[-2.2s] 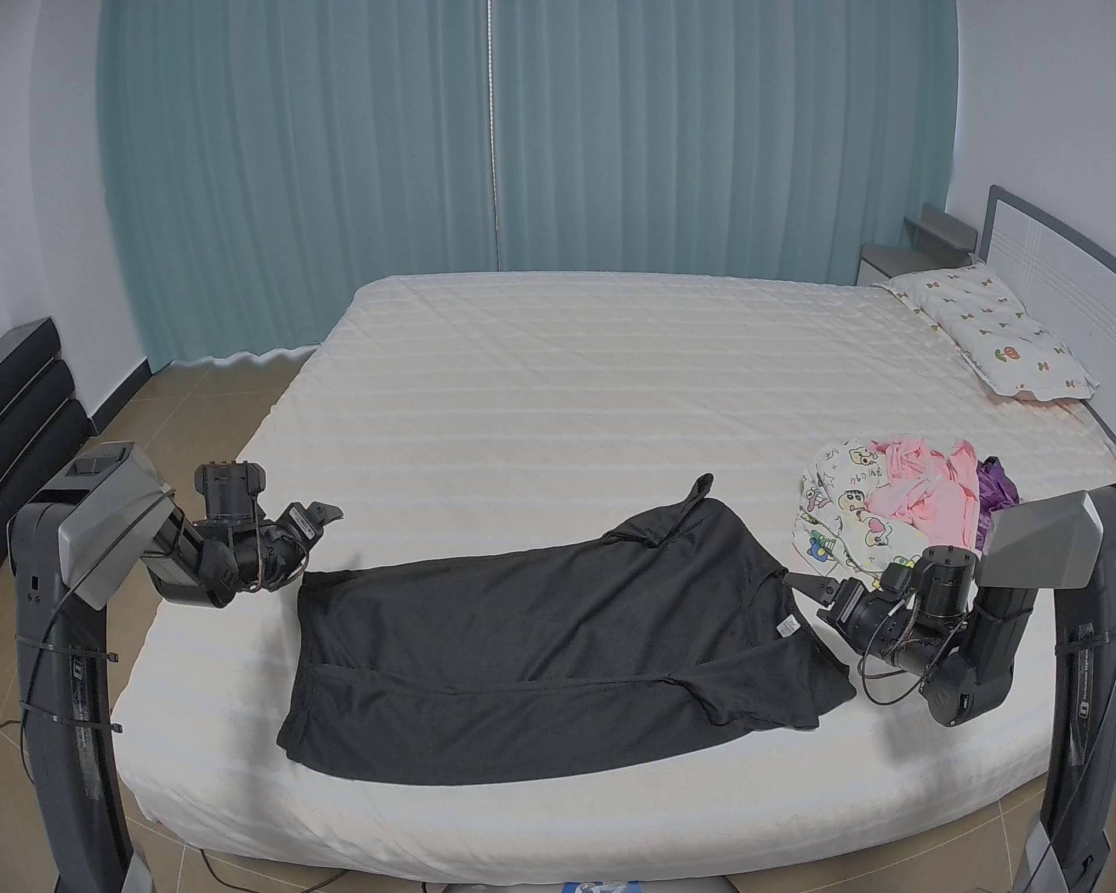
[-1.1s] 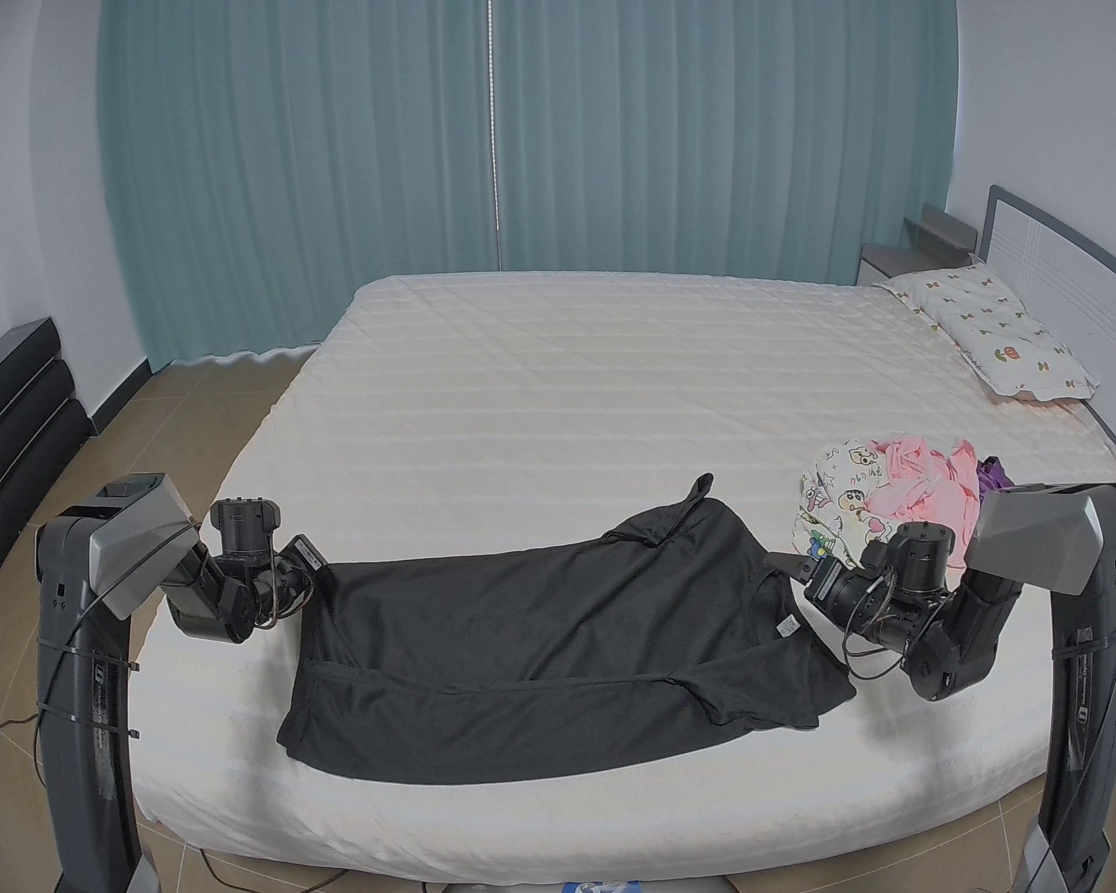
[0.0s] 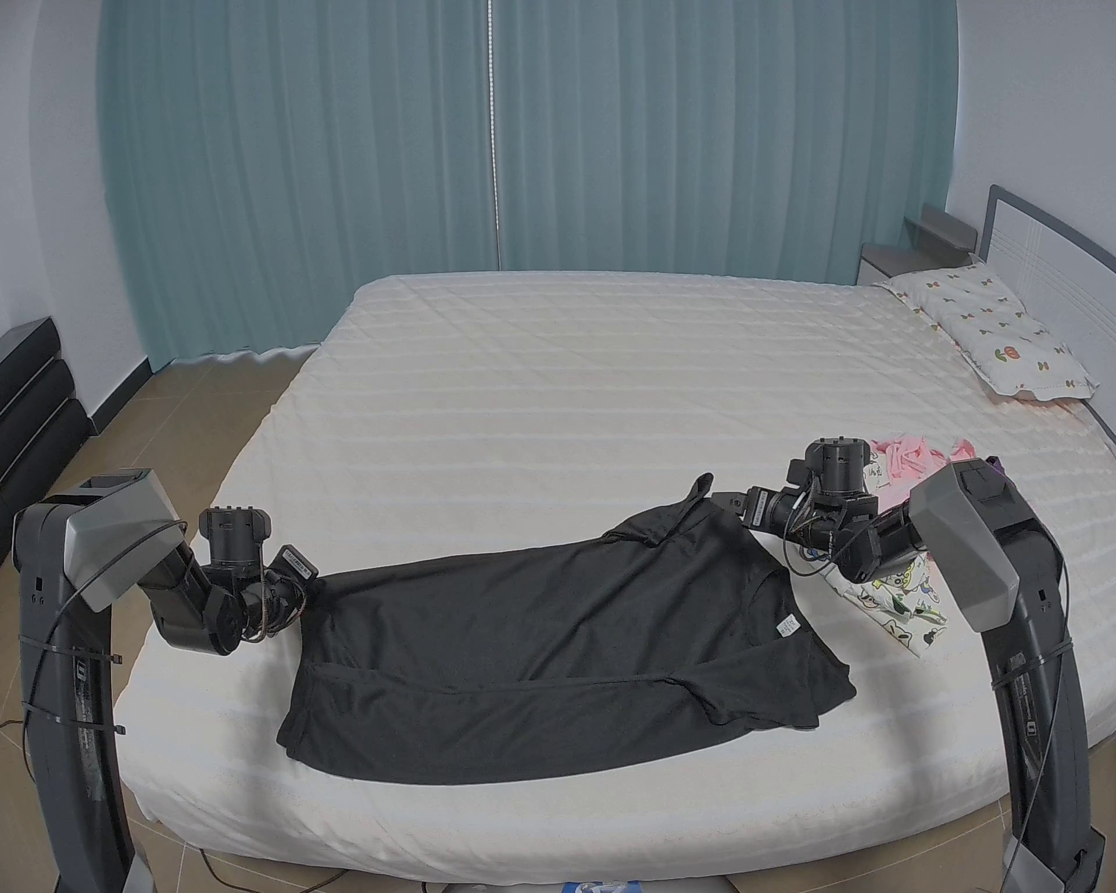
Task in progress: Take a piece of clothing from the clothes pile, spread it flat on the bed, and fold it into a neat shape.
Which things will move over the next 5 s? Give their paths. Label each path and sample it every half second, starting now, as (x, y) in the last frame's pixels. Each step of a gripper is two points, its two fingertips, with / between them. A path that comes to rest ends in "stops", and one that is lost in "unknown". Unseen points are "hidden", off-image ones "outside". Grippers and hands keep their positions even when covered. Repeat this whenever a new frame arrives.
black T-shirt: (572, 651) (572, 651) (569, 648) (565, 643) (558, 632) (559, 637) (563, 640) (565, 644) (564, 642) (562, 636) (558, 626)
robot's left gripper: (306, 583)/(309, 579) (306, 583)/(309, 580) (306, 582)/(308, 578) (290, 549)/(292, 545) (278, 533)/(280, 529) (277, 533)/(279, 529) (278, 540)/(280, 536) (279, 547)/(281, 543) (279, 545)/(281, 542) (279, 541)/(281, 537) (284, 527)/(286, 524)
robot's right gripper: (715, 493)/(766, 505) (711, 511)/(740, 518) (730, 509)/(732, 510) (744, 497)/(747, 498) (746, 498)/(749, 499) (732, 514)/(751, 519) (711, 483)/(760, 505) (697, 484)/(746, 507) (720, 495)/(723, 497) (734, 481)/(737, 483) (754, 481)/(757, 483)

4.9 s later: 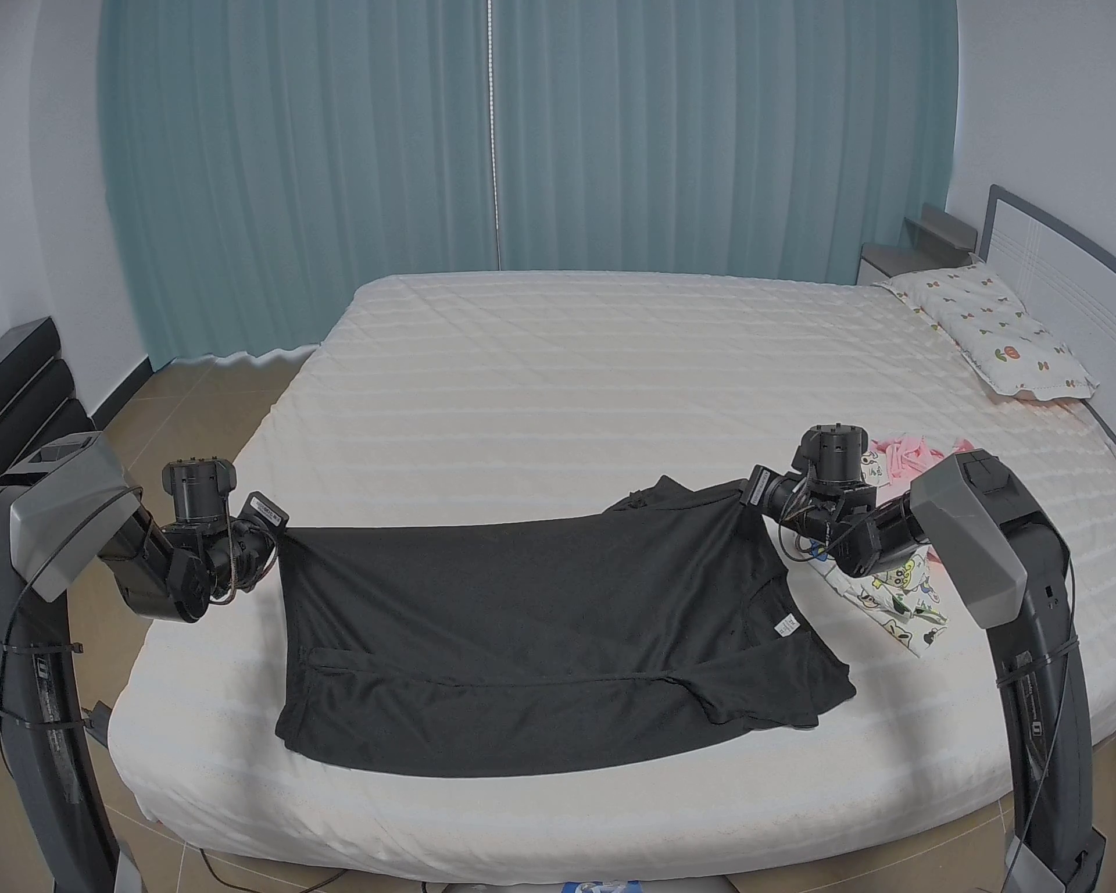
black T-shirt: (558, 628) (560, 621) (559, 617) (557, 620) (559, 652) (567, 677) stops
robot's left gripper: (282, 529)/(284, 525) (286, 529)/(288, 526) (278, 526)/(281, 522) (268, 532)/(270, 529) (267, 574)/(270, 571) (273, 631)/(276, 628) (262, 677)/(301, 653) (230, 667)/(265, 612) (275, 621)/(304, 556) (292, 638)/(323, 575) (291, 651)/(323, 588)
robot's right gripper: (749, 482)/(752, 484) (777, 471)/(780, 472) (764, 463)/(767, 464) (783, 467)/(786, 468) (787, 526)/(790, 527) (796, 595)/(798, 595) (768, 612)/(815, 613) (751, 557)/(801, 576) (720, 573)/(770, 593) (734, 590)/(743, 593) (762, 593)/(765, 595)

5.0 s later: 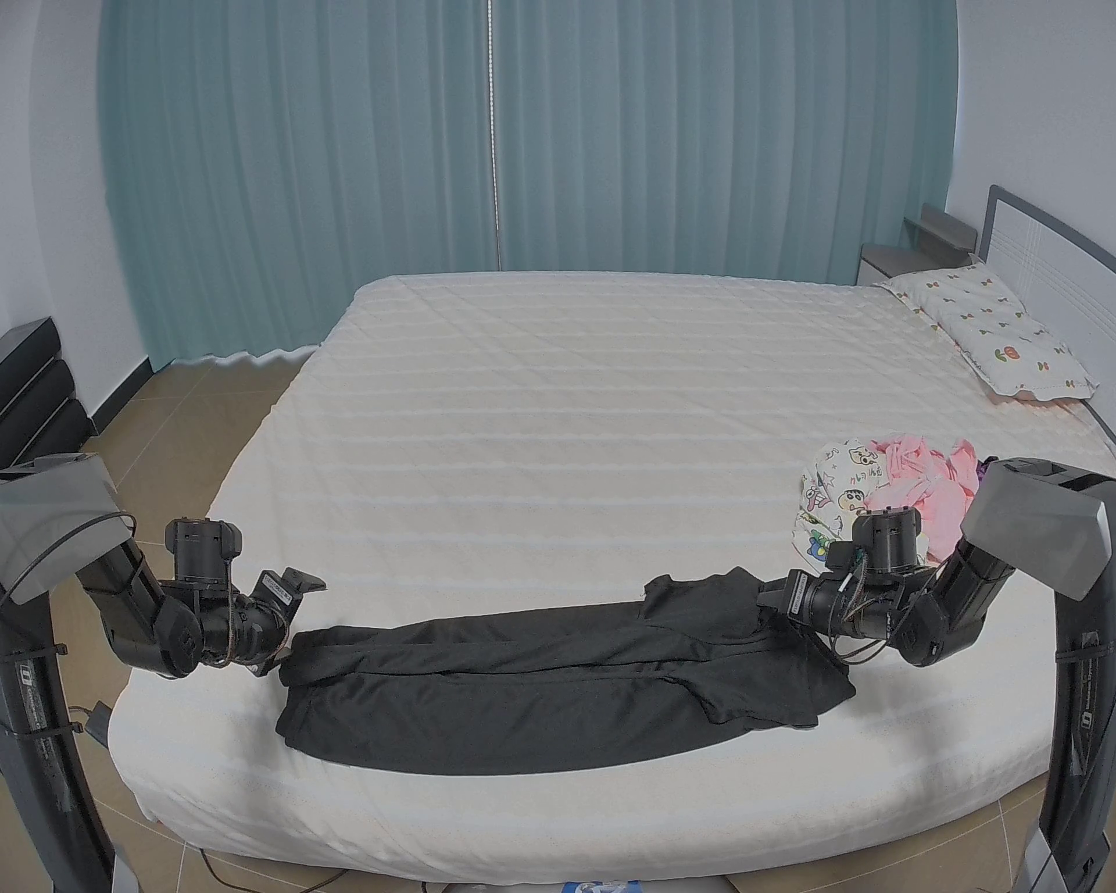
robot's left gripper: (291, 651)/(323, 588) (282, 669)/(319, 610) (282, 684)/(322, 626) (292, 672)/(322, 629) (303, 646)/(305, 642) (295, 623)/(297, 619) (292, 614)/(294, 610) (292, 613)/(294, 609) (290, 593)/(292, 589) (282, 517)/(284, 513) (287, 586)/(289, 582)
robot's right gripper: (762, 593)/(765, 595) (775, 601)/(777, 603) (777, 621)/(779, 622) (779, 623)/(787, 626) (772, 588)/(815, 624) (760, 626)/(809, 674) (749, 633)/(800, 682) (752, 639)/(785, 668) (770, 604)/(773, 607) (767, 494)/(769, 497) (770, 550)/(773, 553)

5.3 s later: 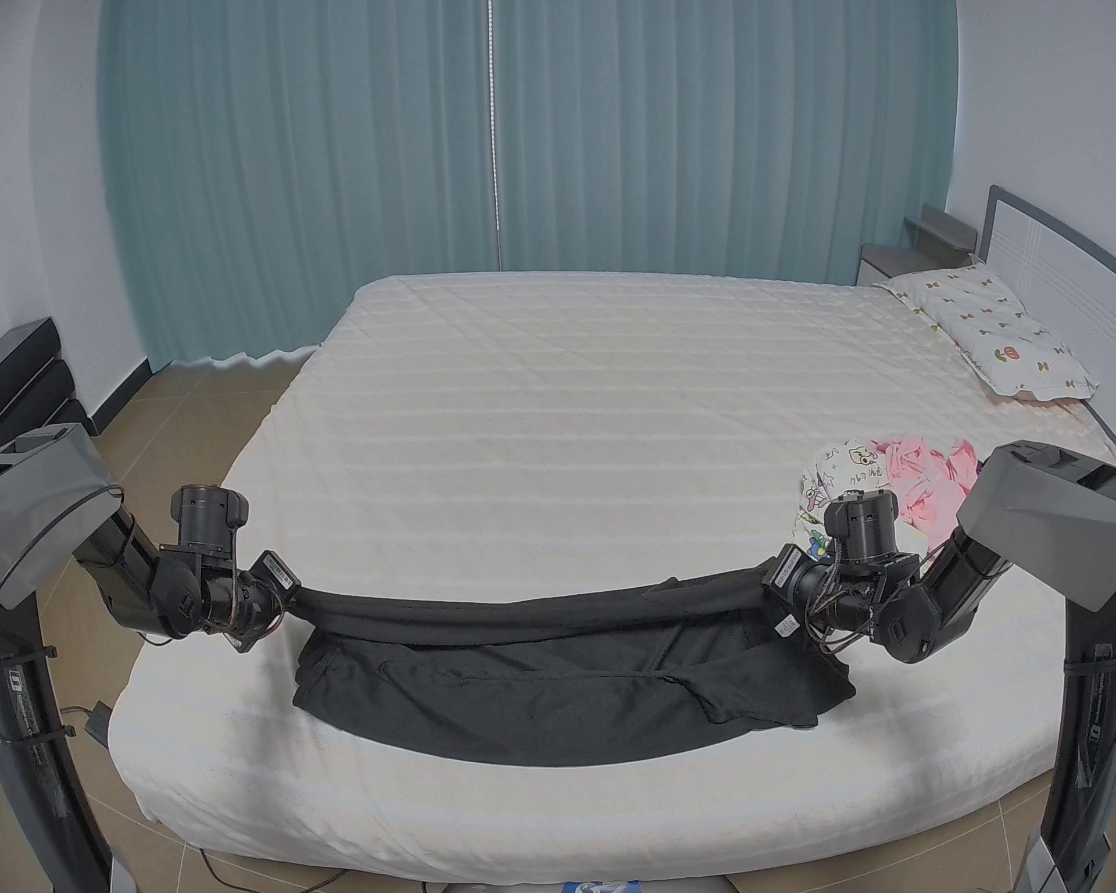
robot's left gripper: (290, 607)/(293, 604) (282, 652)/(319, 610) (280, 691)/(326, 635) (285, 714)/(332, 659) (294, 717)/(343, 665) (296, 715)/(347, 667) (306, 703)/(318, 693) (296, 739)/(299, 737) (285, 755)/(294, 750) (246, 737)/(302, 693) (217, 733)/(280, 694)
robot's right gripper: (768, 580)/(771, 582) (745, 585)/(787, 617) (772, 593)/(820, 639) (781, 616)/(826, 665) (783, 622)/(828, 670) stops

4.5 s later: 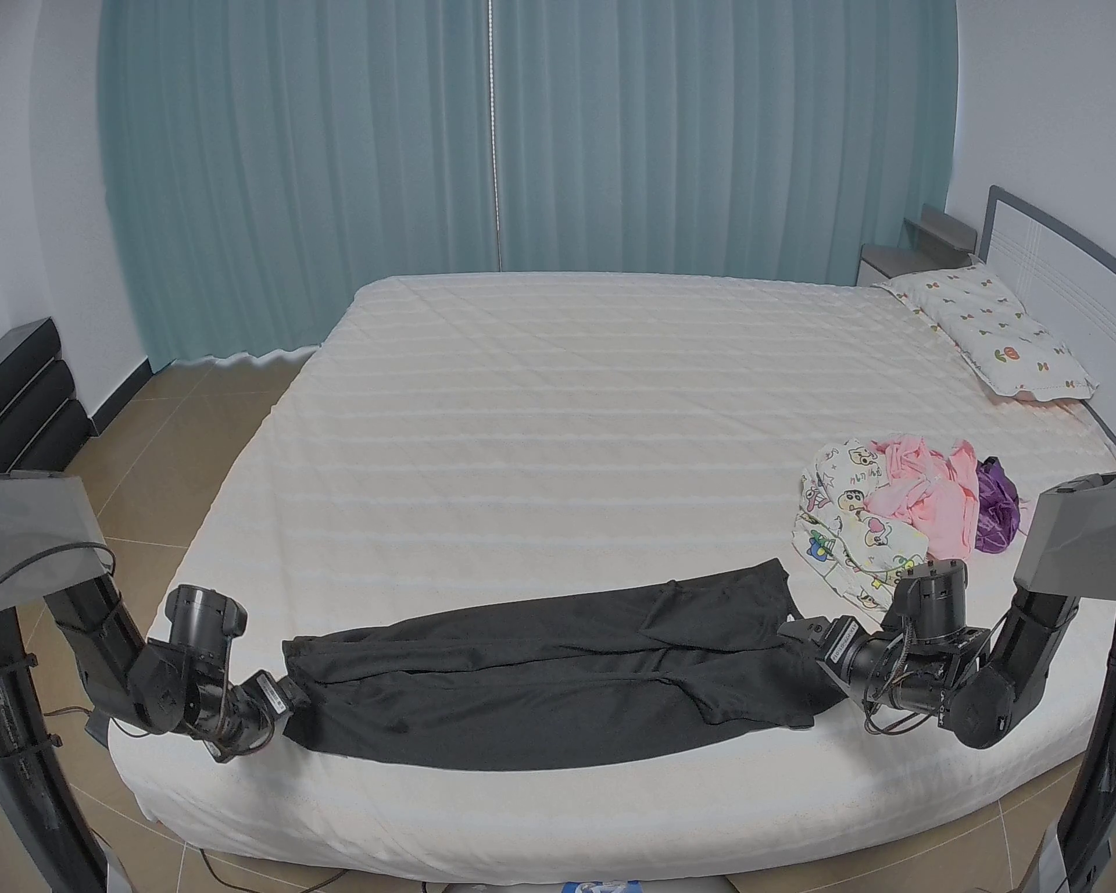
robot's left gripper: (246, 737)/(302, 693) (217, 733)/(280, 694) (262, 679)/(317, 628) (303, 662)/(306, 659) (302, 654)/(305, 650) (302, 653)/(305, 650) (304, 656)/(307, 652) (300, 679)/(318, 659) (274, 706)/(327, 656) (269, 733)/(327, 700) (292, 752)/(311, 745)
robot's right gripper: (785, 625)/(830, 673) (785, 628)/(829, 676) (781, 633)/(827, 680) (779, 609)/(821, 657) (745, 598)/(786, 647) (746, 607)/(774, 640) (787, 610)/(789, 613) (789, 613)/(791, 615) (779, 590)/(816, 642) (782, 599)/(819, 650) (782, 600)/(819, 652)

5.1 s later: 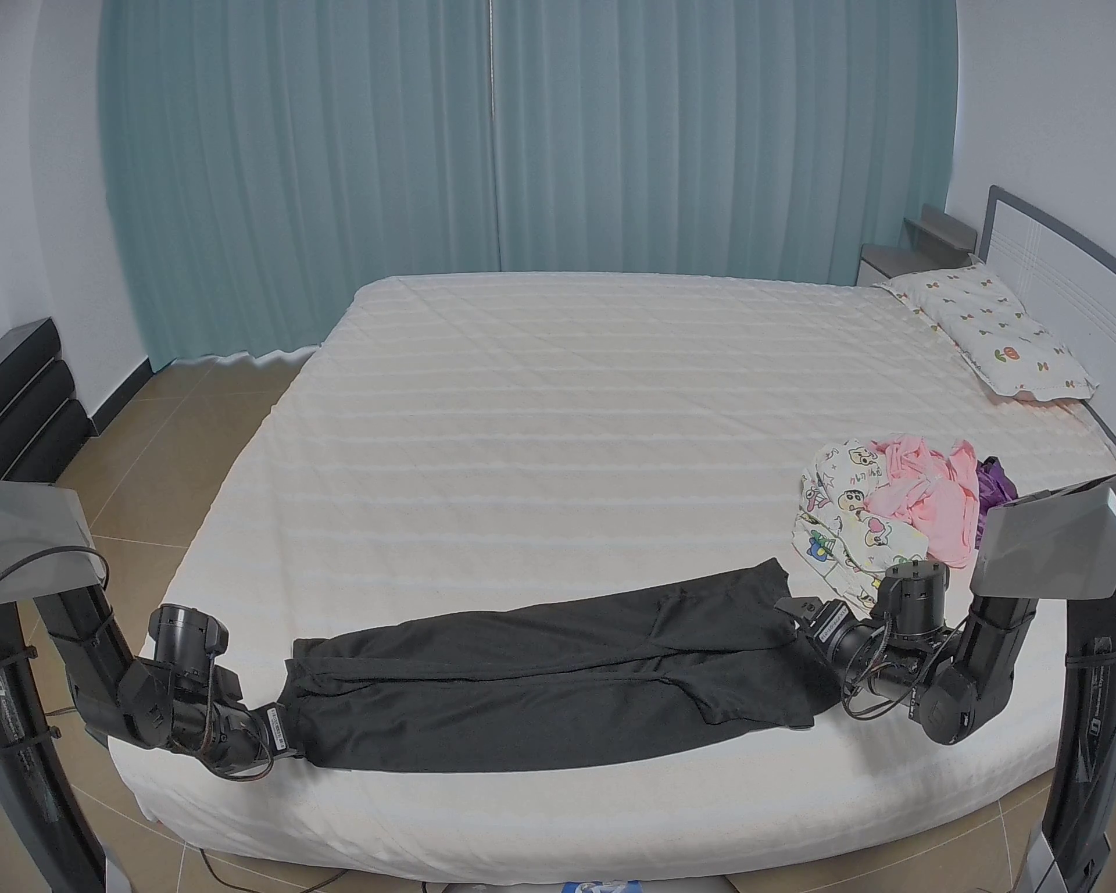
black T-shirt: (561, 679) (560, 681) (560, 682) (560, 682) (560, 682) (560, 682) (560, 680) (559, 668) (557, 657) (560, 651) (554, 648)
robot's left gripper: (295, 751)/(300, 749) (283, 770)/(287, 769) (244, 751)/(308, 728) (276, 713)/(340, 690) (296, 716)/(341, 702) (313, 711)/(318, 709) (308, 711)/(313, 709) (304, 709)/(309, 707) (302, 672)/(306, 669) (321, 651)/(326, 648) (345, 648)/(350, 645)

